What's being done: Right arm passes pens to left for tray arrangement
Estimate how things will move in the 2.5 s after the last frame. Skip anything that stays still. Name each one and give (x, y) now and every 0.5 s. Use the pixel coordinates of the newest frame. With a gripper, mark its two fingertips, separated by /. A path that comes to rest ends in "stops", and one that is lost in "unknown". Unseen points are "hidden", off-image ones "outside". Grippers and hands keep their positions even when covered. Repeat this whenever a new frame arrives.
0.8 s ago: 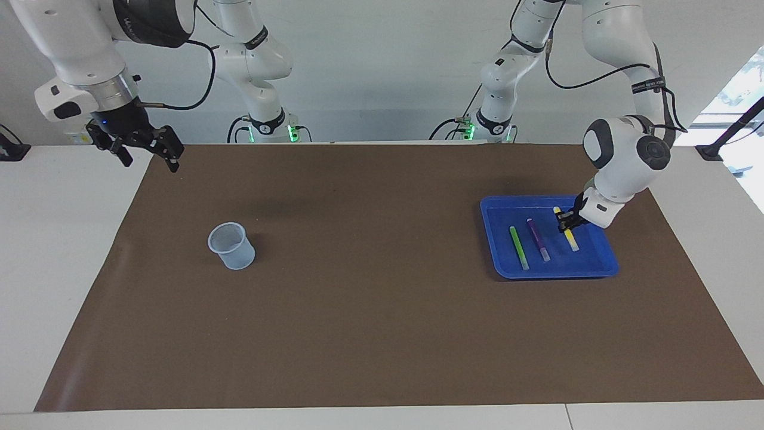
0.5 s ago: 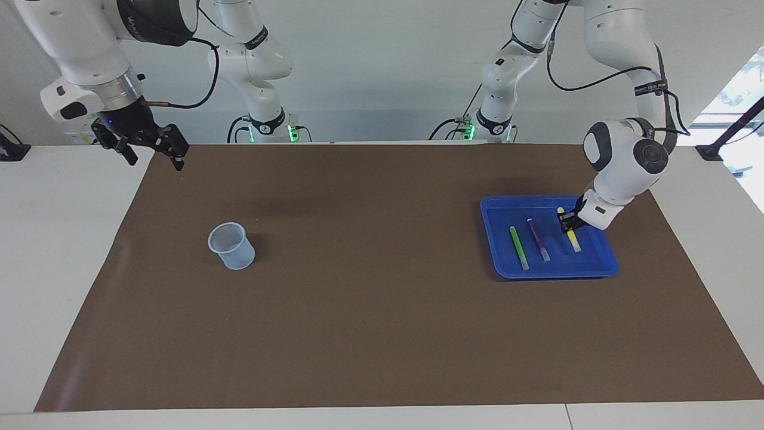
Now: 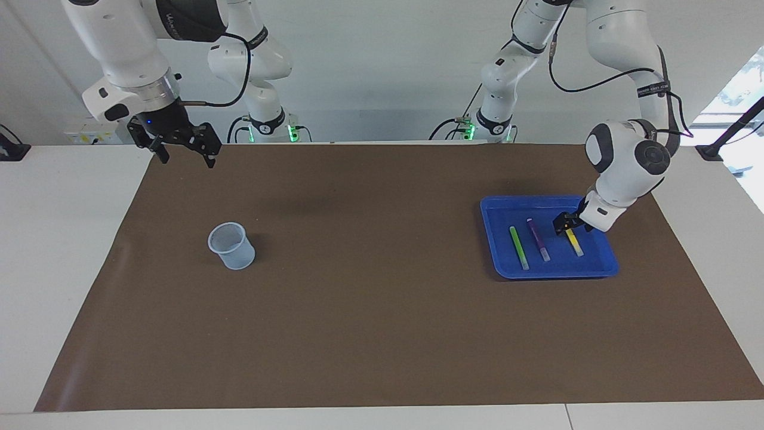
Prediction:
robot's left gripper: (561, 234)/(587, 230) (560, 231)/(593, 228) (552, 209)/(588, 206) (549, 161)/(586, 158) (558, 138)/(596, 134) (552, 149)/(591, 145)

